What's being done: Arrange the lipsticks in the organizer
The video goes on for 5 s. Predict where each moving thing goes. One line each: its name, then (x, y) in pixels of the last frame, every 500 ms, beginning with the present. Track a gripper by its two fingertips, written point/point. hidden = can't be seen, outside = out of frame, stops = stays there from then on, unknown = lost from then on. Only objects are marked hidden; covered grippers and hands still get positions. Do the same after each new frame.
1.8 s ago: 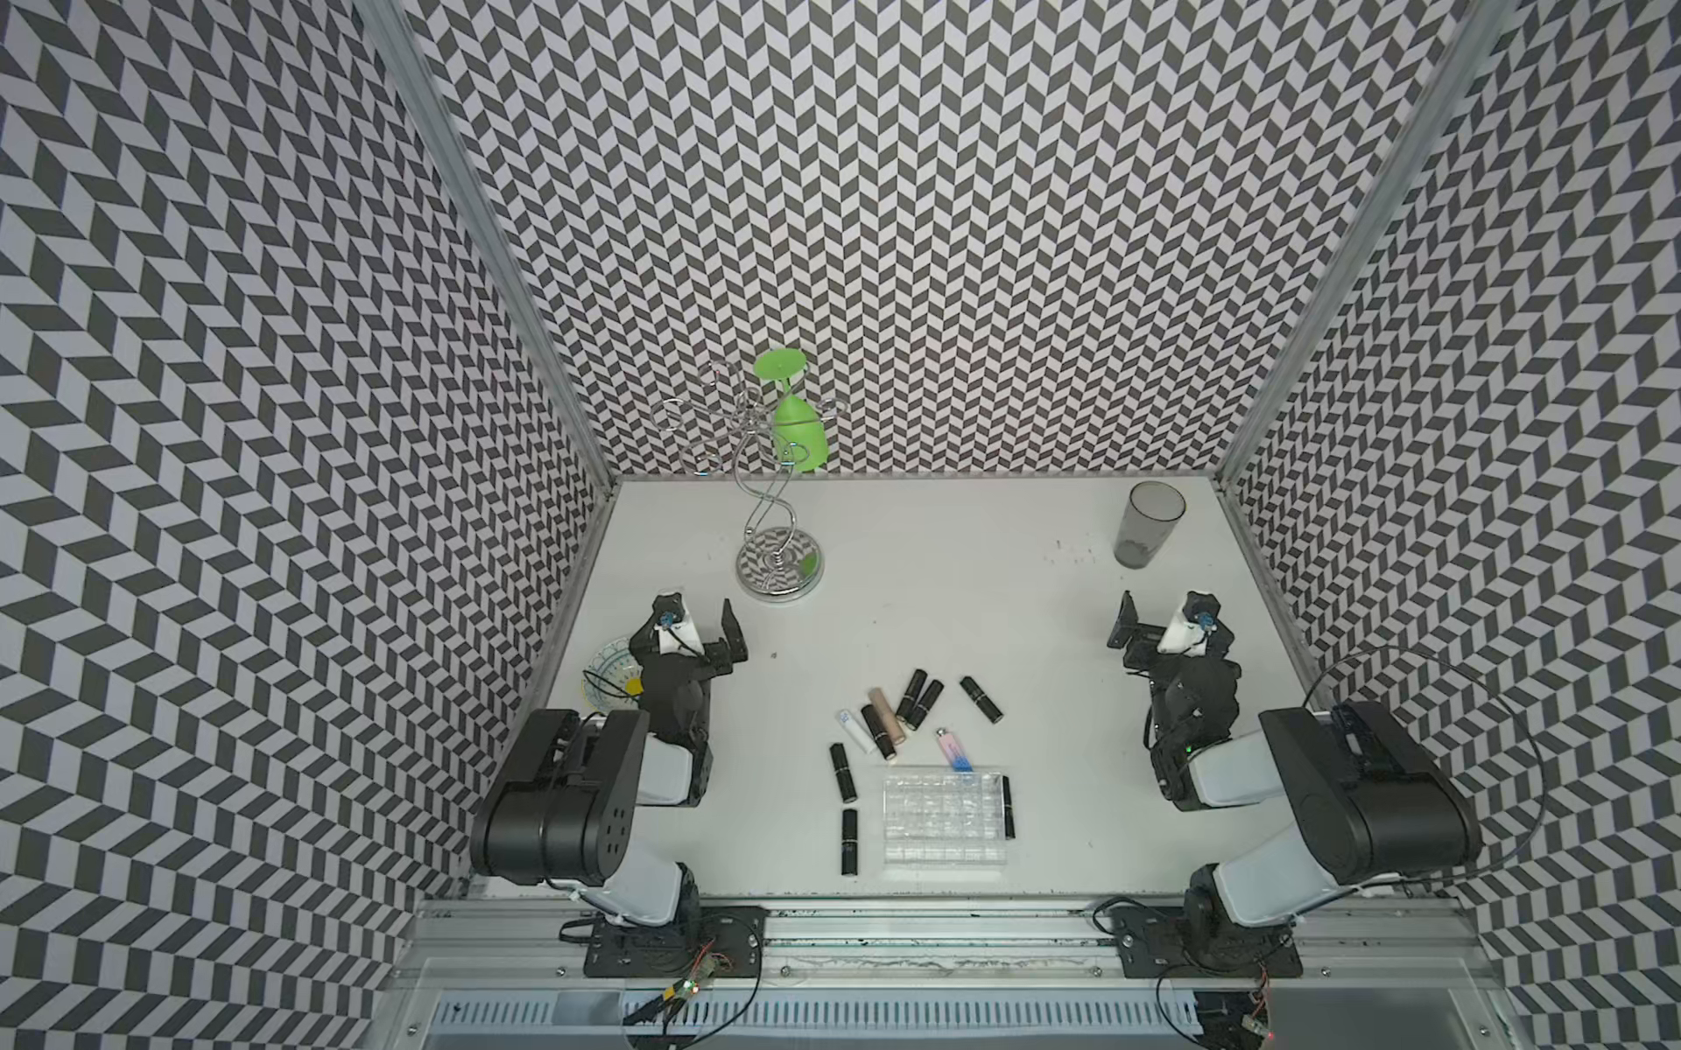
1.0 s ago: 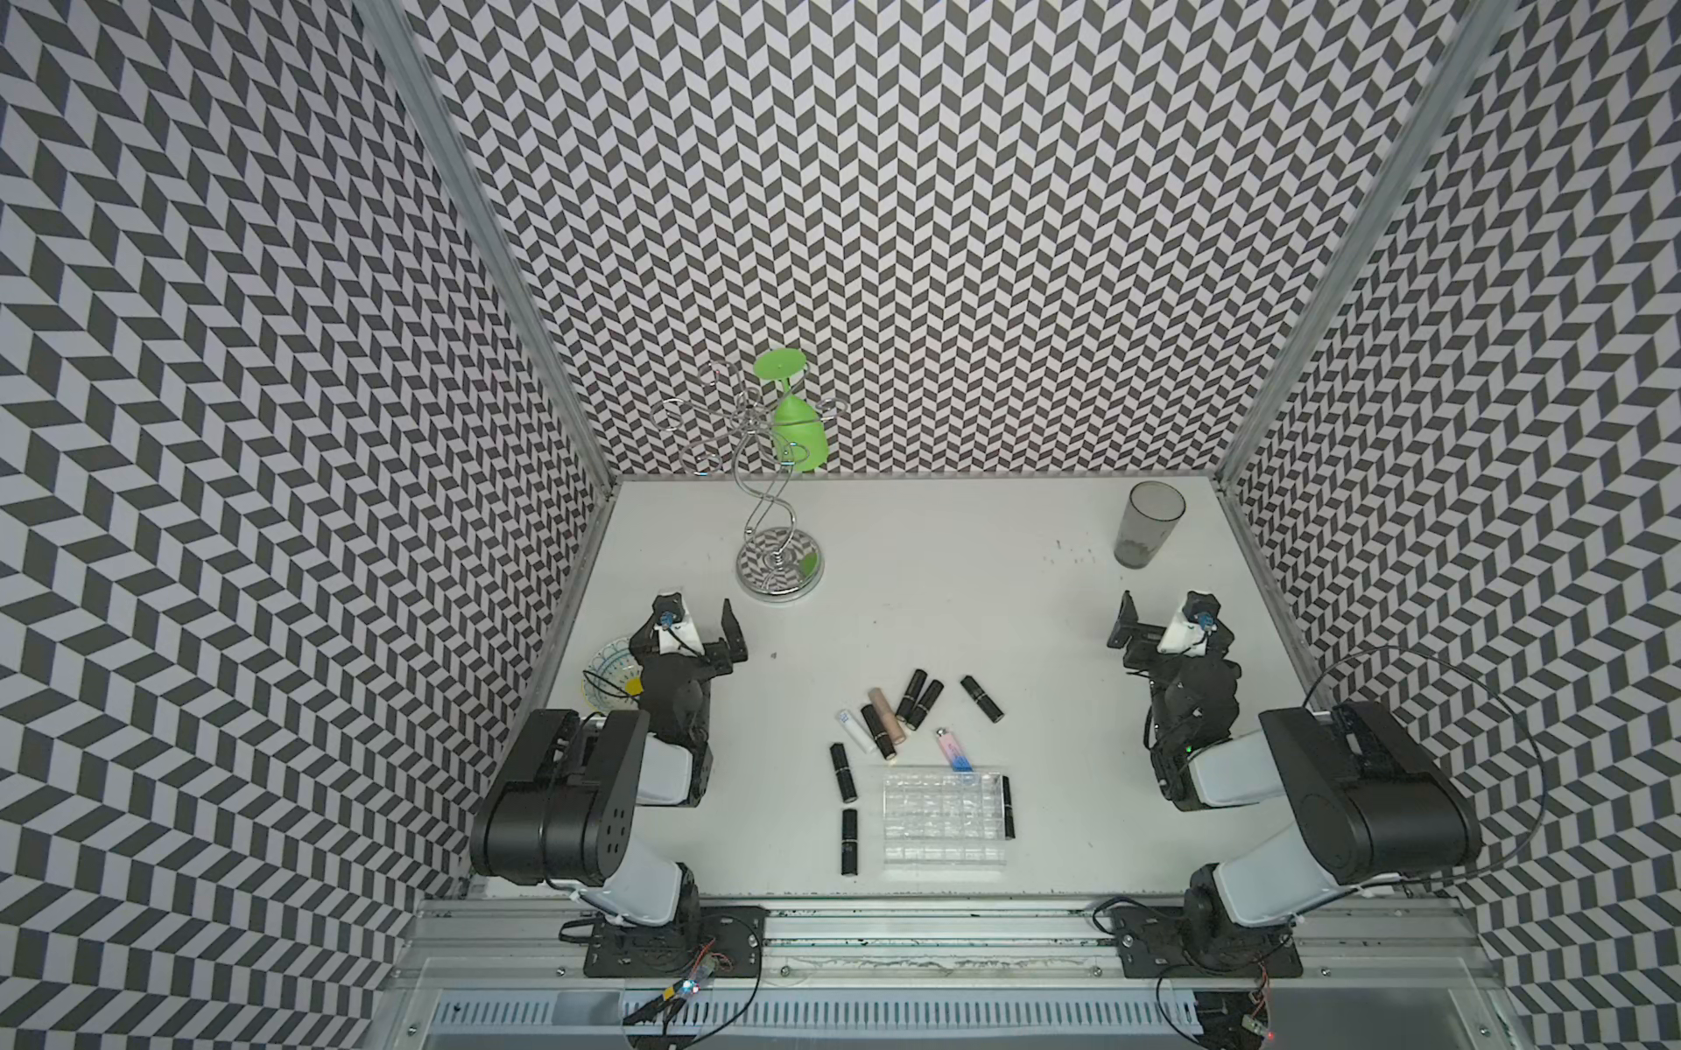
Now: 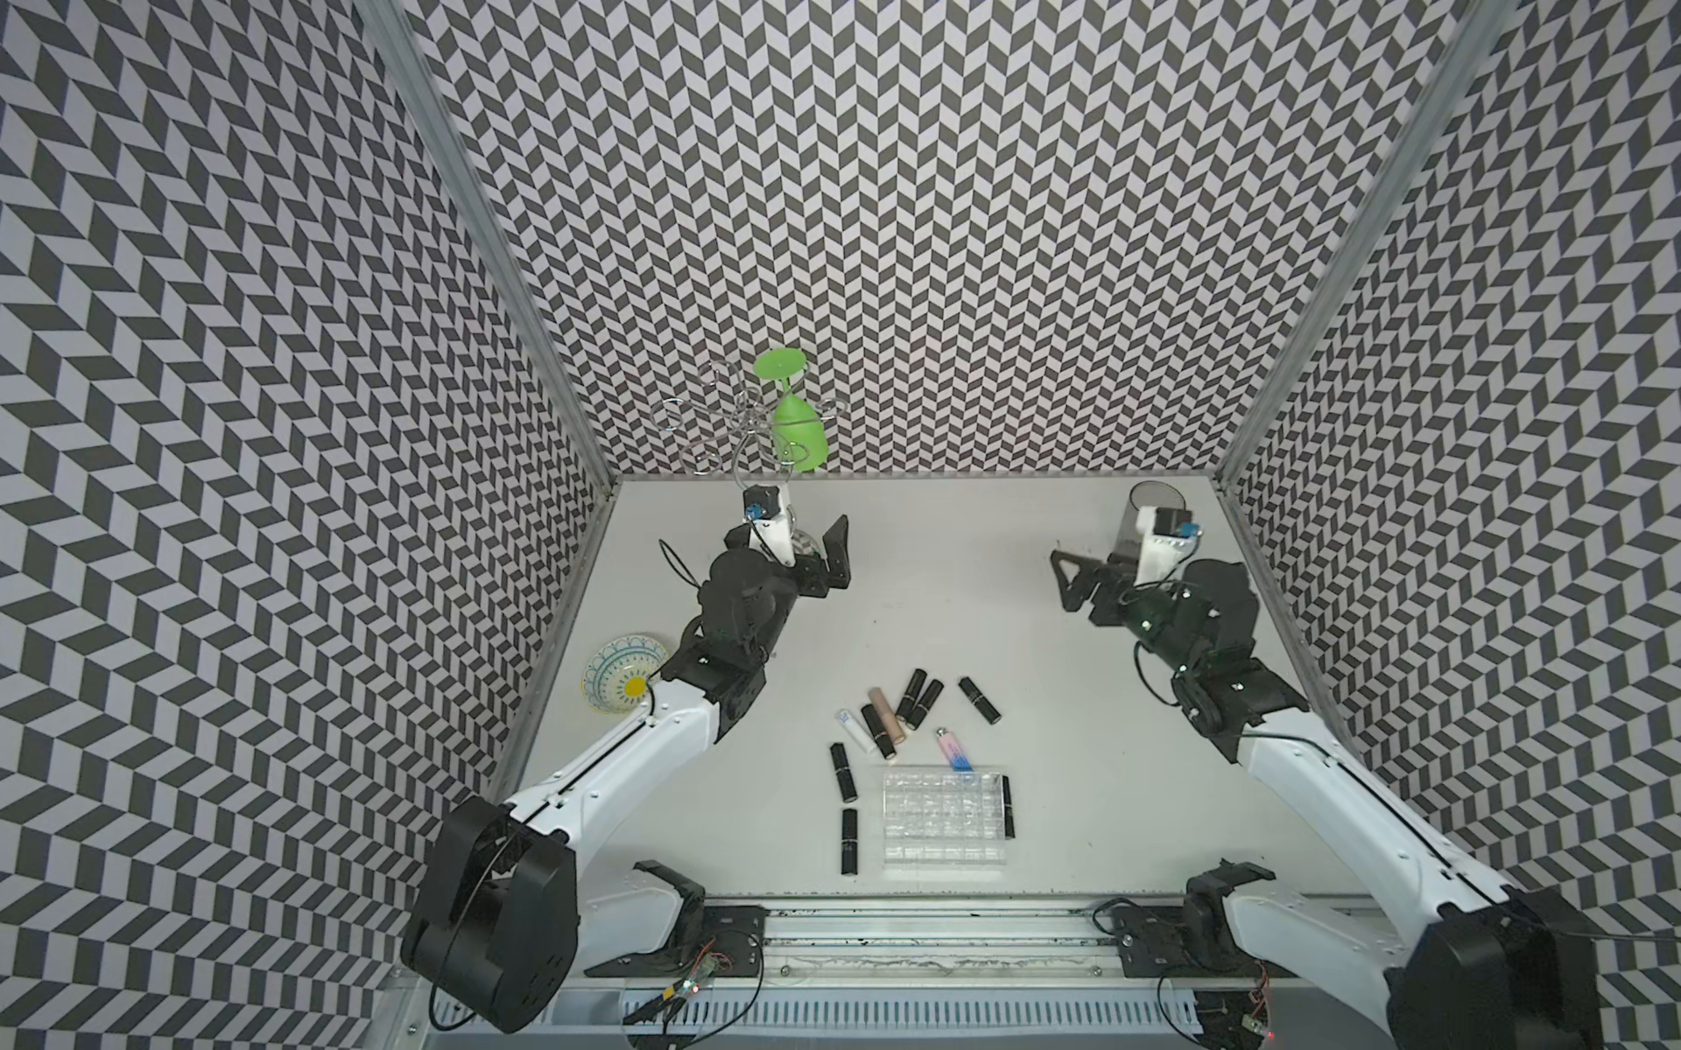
clear plastic organizer: (940, 816) (940, 816) (940, 816) (938, 816) (934, 804) (930, 793) (936, 773) stops
black lipstick: (1006, 806) (1006, 806) (1006, 806) (1006, 806) (1005, 806) (1004, 806) (1020, 804) (1052, 799) hidden hidden (1145, 892)
pink and blue tube: (953, 751) (953, 751) (953, 751) (953, 751) (952, 741) (951, 732) (953, 715) stops
robot's left gripper: (778, 515)/(845, 521) (844, 644)/(875, 648) (858, 703)/(884, 711) (867, 745)/(889, 756) (871, 776)/(889, 783) (880, 749)/(896, 754) (881, 733)/(900, 737) (868, 715)/(913, 728) (865, 706)/(908, 724) (871, 710)/(910, 732) (887, 721)/(919, 750)
robot's right gripper: (1053, 556)/(1106, 557) (1018, 725)/(1052, 721) (1000, 802)/(1030, 794) (1006, 783)/(1033, 777) (979, 803)/(996, 796) (972, 781)/(989, 776) (975, 746)/(996, 740) (986, 731)/(1023, 724) (1040, 775)/(1080, 776) (1034, 770)/(1090, 771) (1060, 785)/(1112, 786)

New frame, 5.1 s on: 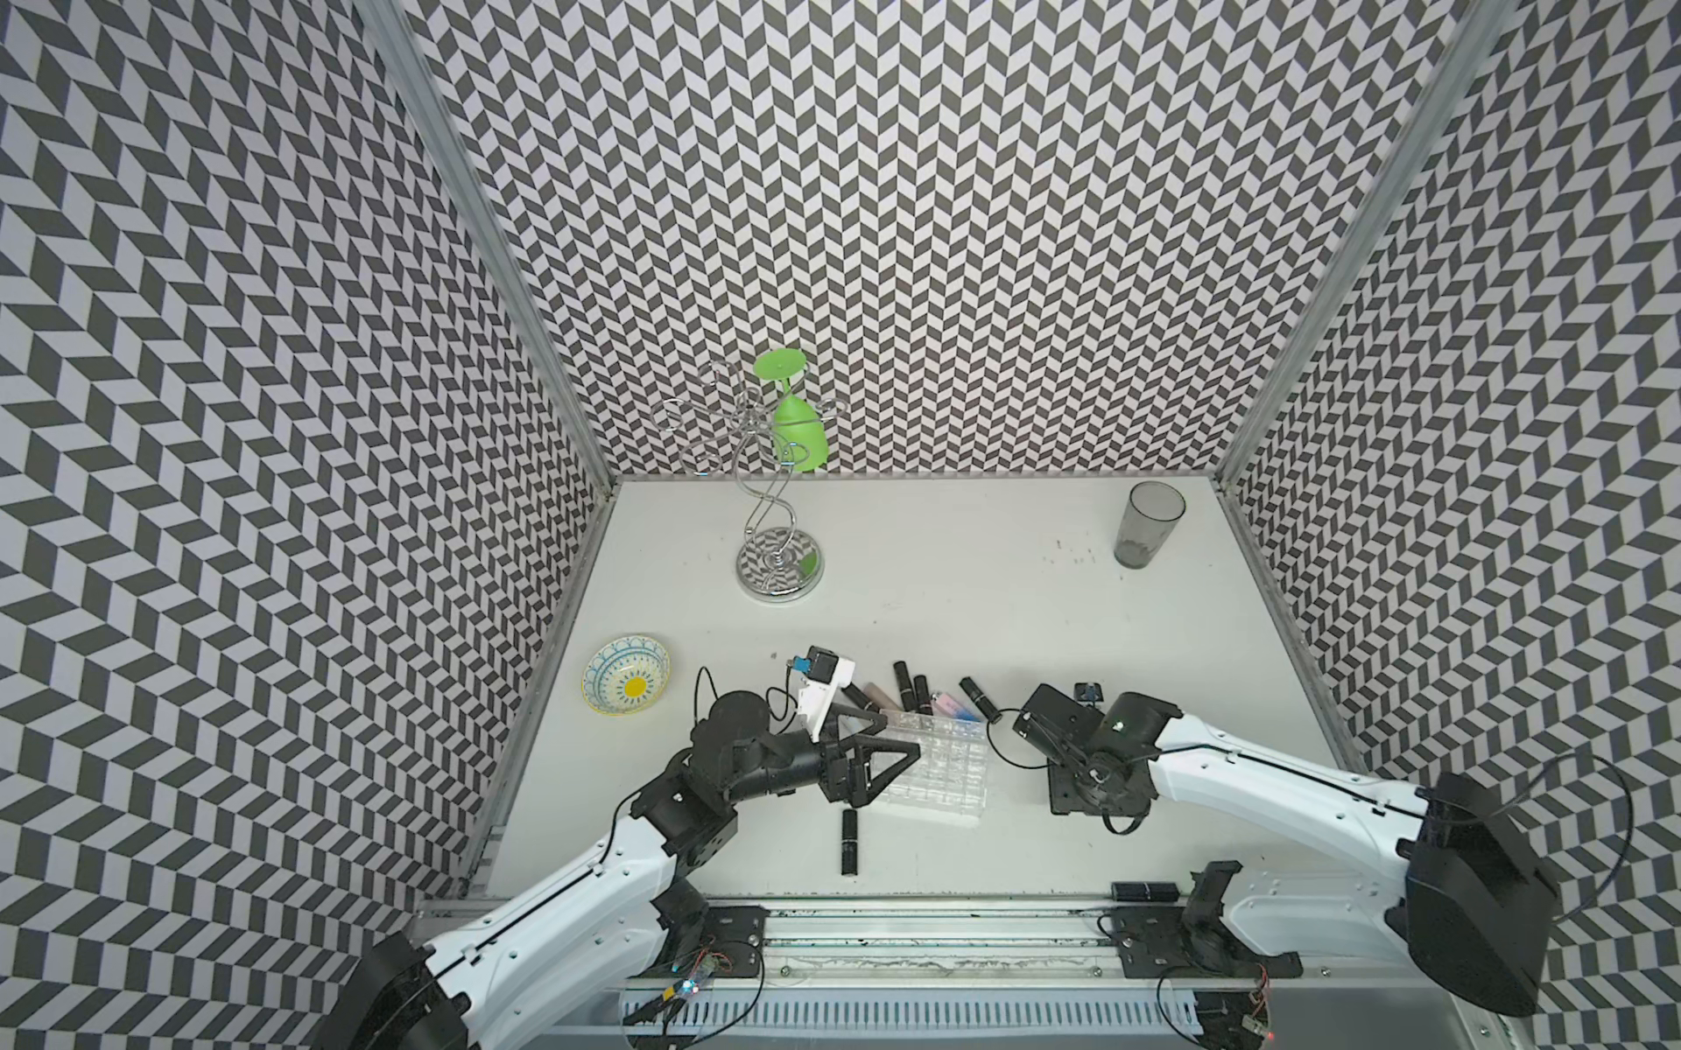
robot's left gripper: (887, 721)/(917, 752) (887, 730)/(912, 764) (888, 745)/(909, 781) (885, 741)/(910, 773) (1002, 764)/(1032, 820) (1078, 778)/(1101, 819) (1124, 821)/(1142, 864) (1142, 849)/(1160, 897) (1150, 864)/(1164, 905) (1135, 843)/(1150, 874) (1106, 823)/(1112, 835)
robot's right gripper: (1065, 791)/(1112, 791) (1081, 830)/(1139, 825) (1075, 825)/(1148, 842) (1077, 800)/(1151, 831) (1072, 629)/(1126, 656) (1098, 619)/(1138, 633) (1106, 625)/(1148, 633) (1112, 622)/(1156, 628) stops

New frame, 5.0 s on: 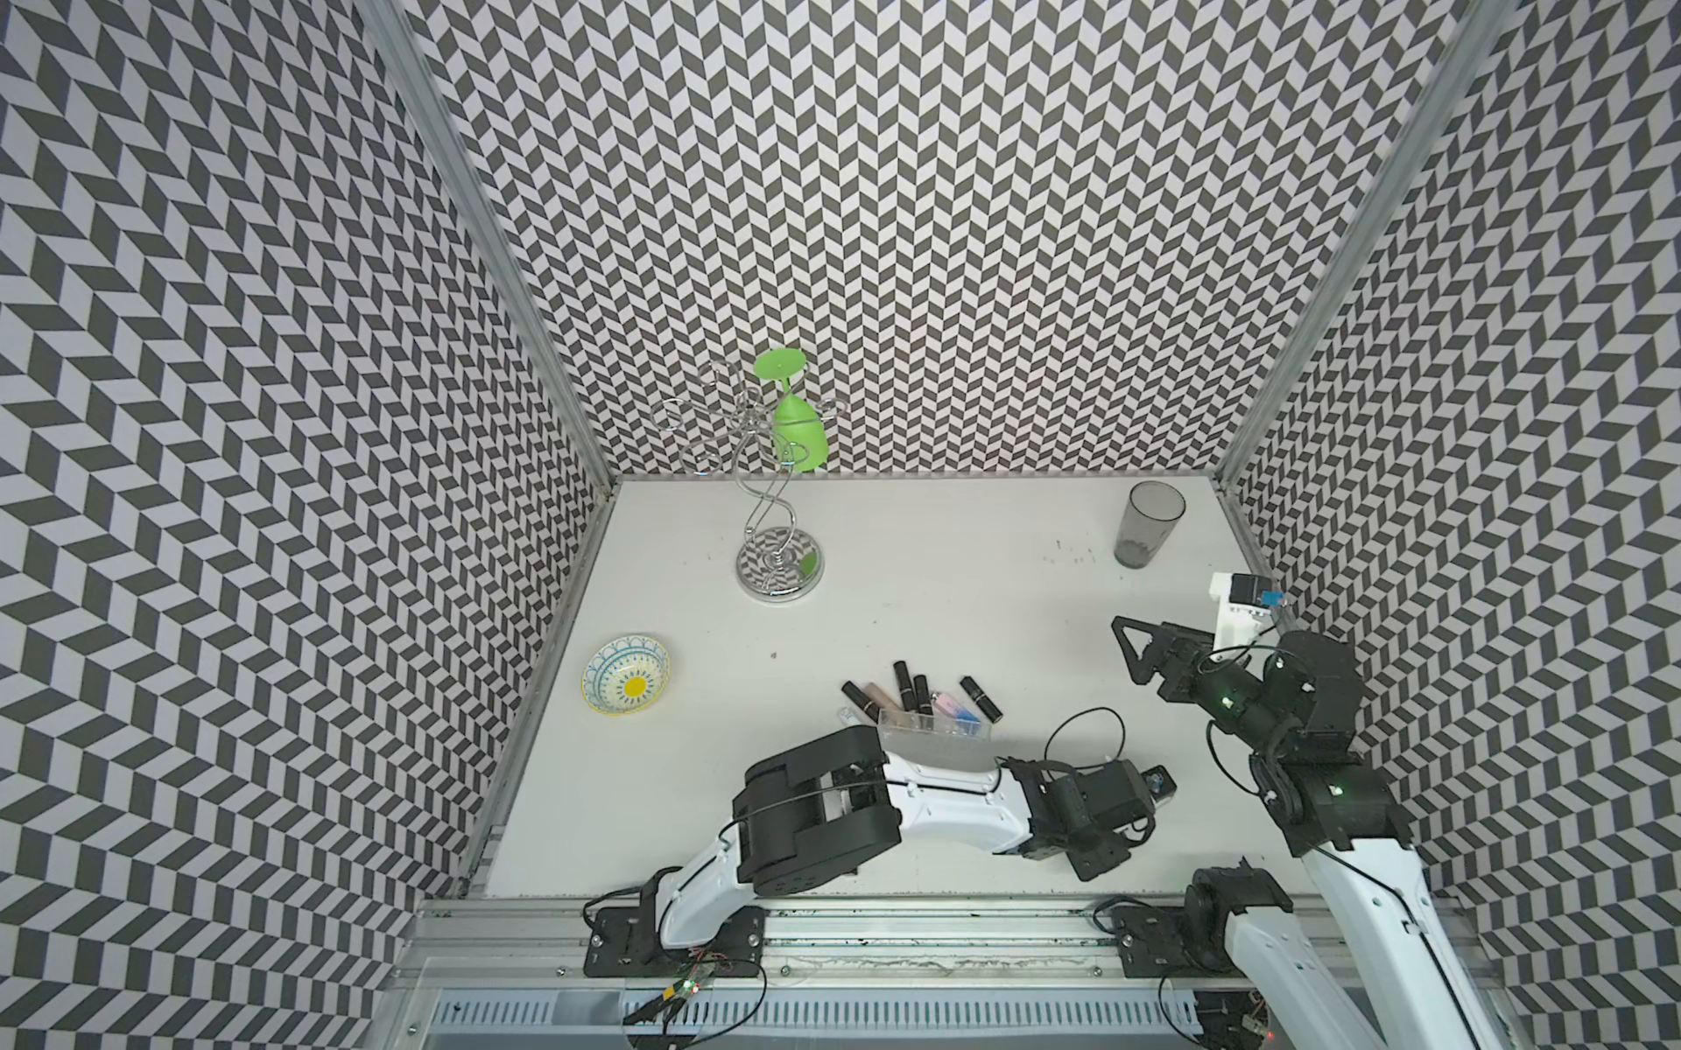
black lipstick: hidden (1001, 703) (980, 701) (959, 698) (956, 707) (956, 713) (962, 722) (973, 719) stops
robot's left gripper: (1106, 823)/(1112, 835) (1070, 739)/(1079, 750) (972, 689)/(982, 698) (962, 687)/(972, 696) (968, 693)/(977, 702) (959, 685)/(984, 709) (866, 699)/(922, 727) (827, 756)/(885, 769) (826, 774)/(885, 786) (830, 797)/(881, 807) (832, 798)/(879, 809)
robot's right gripper: (1116, 621)/(1159, 625) (1093, 637)/(1124, 635) (1026, 694)/(1035, 679) (976, 689)/(984, 672) (965, 691)/(968, 678) (964, 686)/(965, 681) (950, 702)/(958, 697) (975, 692)/(986, 688) (977, 693)/(988, 689) (965, 698)/(976, 693) (963, 695)/(975, 690)

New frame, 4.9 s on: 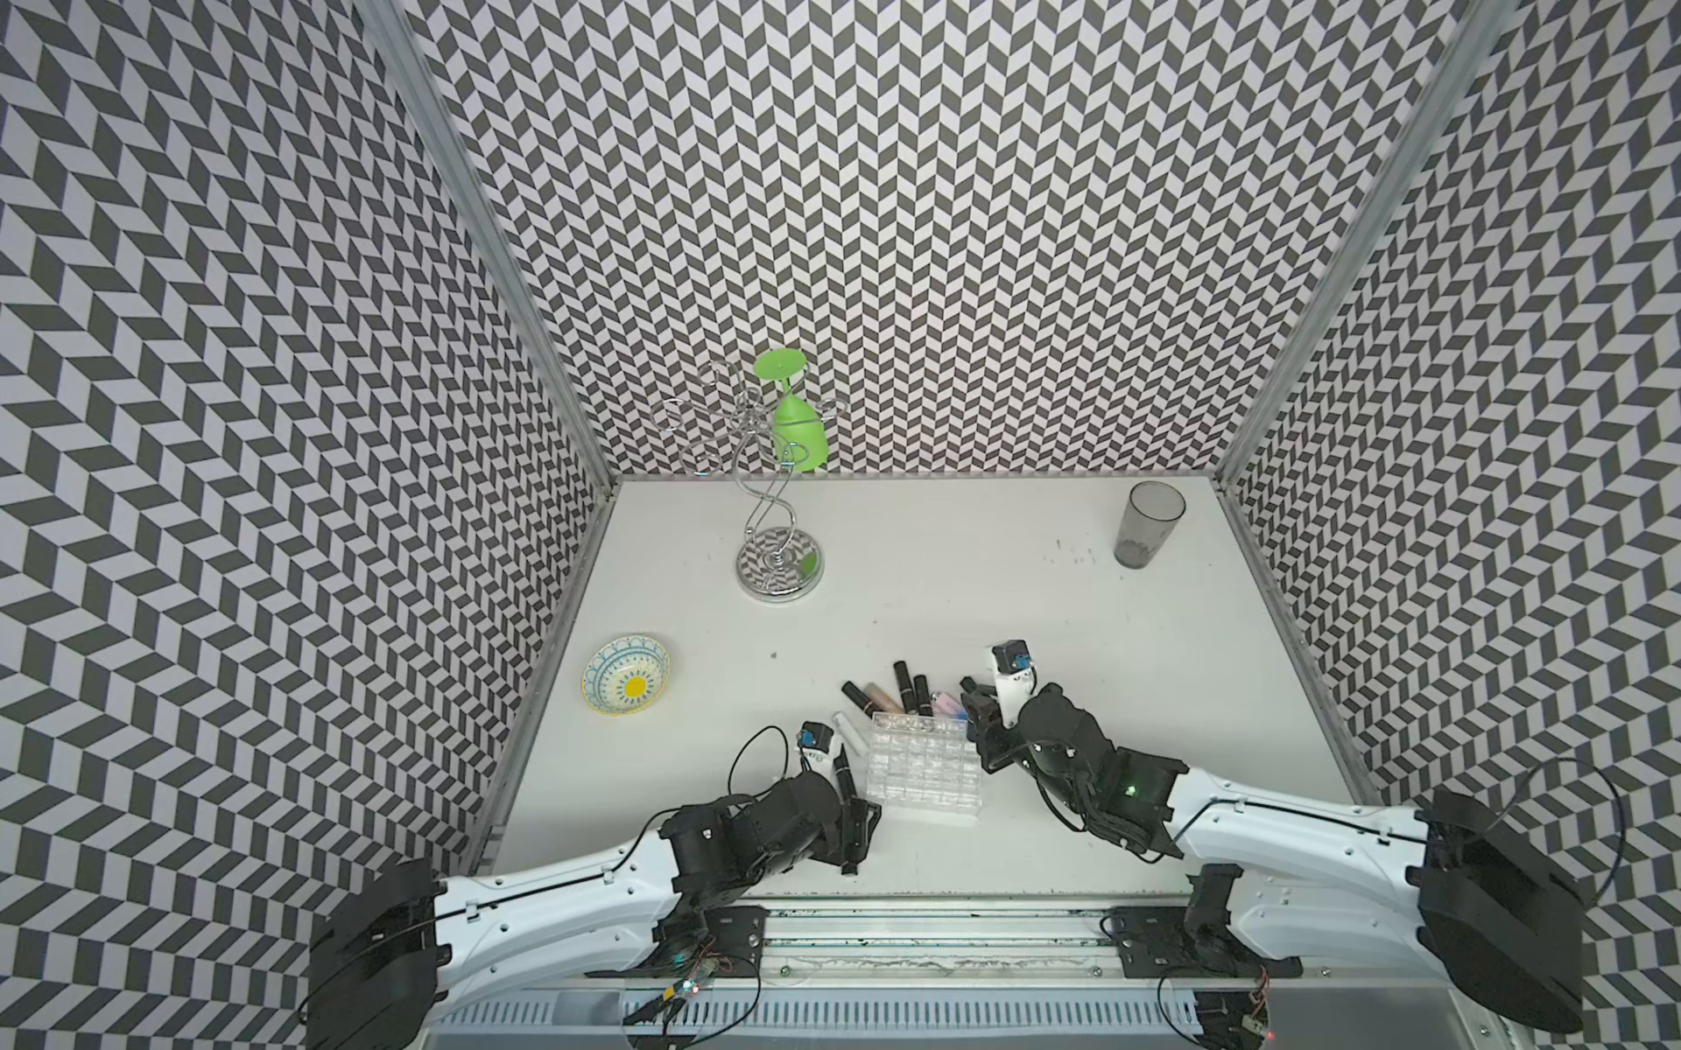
black lipstick: (848, 840) (848, 840) (848, 840) (848, 840) (854, 840) (867, 774) (867, 761) (868, 763) (869, 764) (886, 741) (922, 735)
robot's left gripper: (830, 800)/(879, 810) (829, 805)/(873, 814) (836, 812)/(866, 818) (849, 818)/(864, 821) (857, 818)/(867, 820) (867, 740)/(875, 745) (864, 725)/(870, 733) (867, 727)/(873, 735) (869, 729)/(875, 736) (861, 723)/(878, 740) (848, 699)/(902, 730)
robot's right gripper: (966, 696)/(977, 690) (972, 709)/(984, 703) (964, 722)/(990, 708) (953, 709)/(984, 693) (952, 716)/(982, 699) (953, 735)/(978, 709) (918, 800)/(921, 764) (884, 798)/(880, 762) (863, 786)/(861, 762) (859, 773)/(860, 764) (918, 725)/(927, 718)

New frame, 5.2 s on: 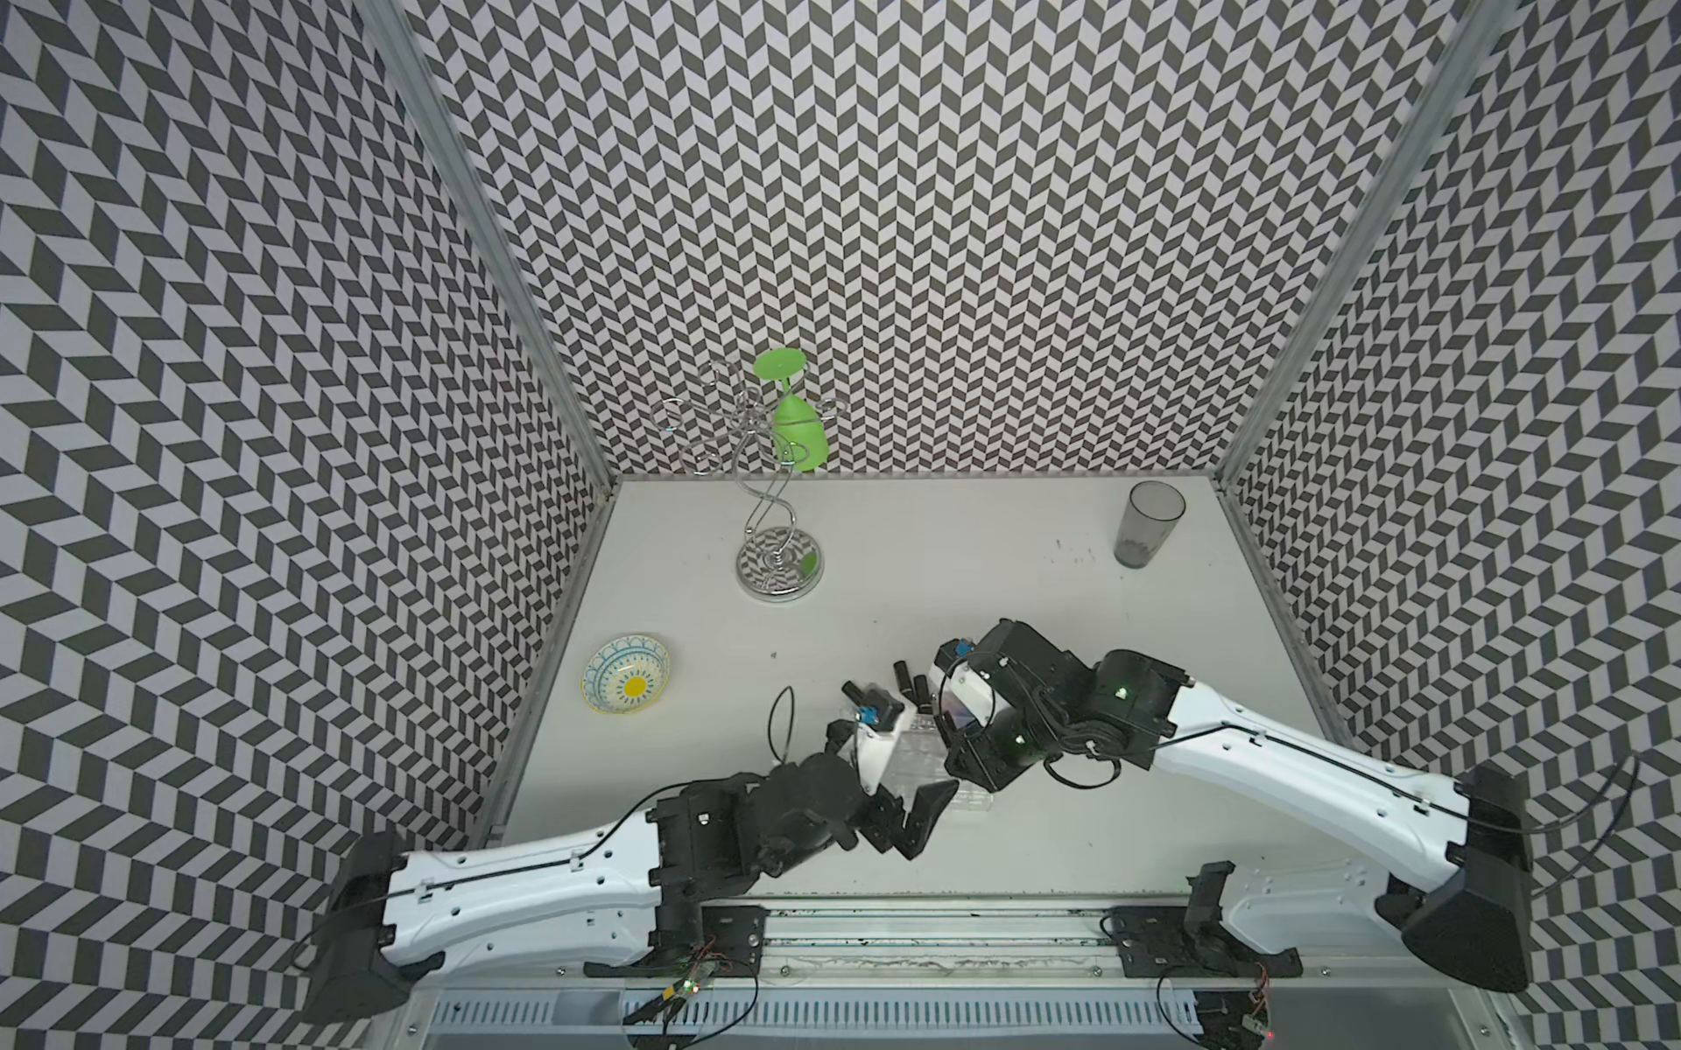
black lipstick: (948, 743) (977, 782) (985, 814) (974, 822) (959, 795) (956, 795) (956, 795) hidden (943, 735) (935, 724) (932, 722)
robot's left gripper: (893, 731)/(953, 782) (941, 778)/(986, 869) (945, 776)/(941, 851) (966, 775)/(960, 826) (953, 750)/(951, 791) (950, 759)/(948, 782) (952, 760)/(953, 774) (952, 742)/(959, 758) (965, 747)/(969, 760) (958, 734)/(963, 745) (956, 731)/(961, 742)
robot's right gripper: (949, 767)/(959, 759) (984, 816)/(992, 809) (993, 850)/(997, 844) (977, 851)/(980, 846) (954, 826)/(957, 822) (952, 825)/(955, 822) (956, 787)/(965, 781) (1001, 699)/(1005, 678) (961, 719)/(970, 690) (928, 698)/(939, 670) (925, 708)/(932, 689)

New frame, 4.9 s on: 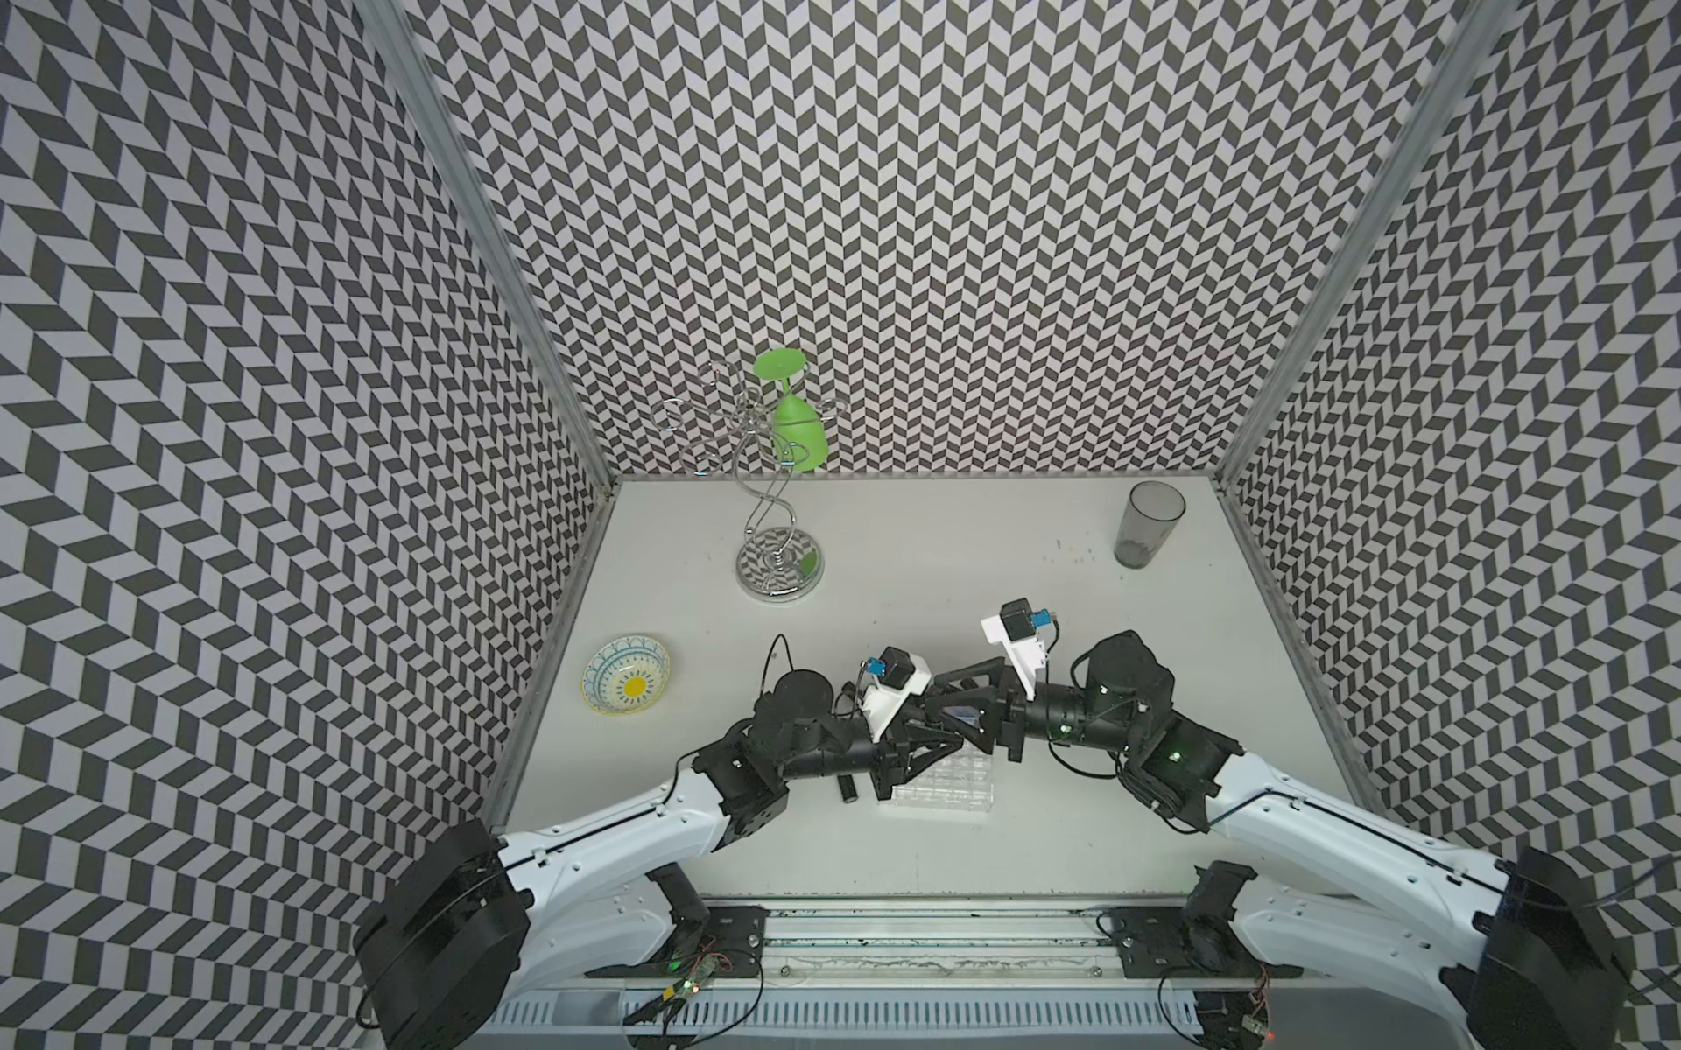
robot's left gripper: (956, 730)/(961, 742) (949, 719)/(965, 752) (890, 695)/(928, 745) (868, 693)/(906, 745) (873, 702)/(909, 759) (870, 704)/(906, 764) (868, 705)/(906, 763) (861, 695)/(906, 748) stops
robot's right gripper: (927, 705)/(935, 684) (926, 706)/(929, 696) (949, 701)/(953, 695) (945, 708)/(945, 706) (951, 714)/(945, 714) (946, 707)/(938, 706) (935, 684)/(939, 674) (971, 723)/(980, 713) (957, 718)/(966, 708) (945, 714)/(955, 704) (943, 711)/(953, 701)

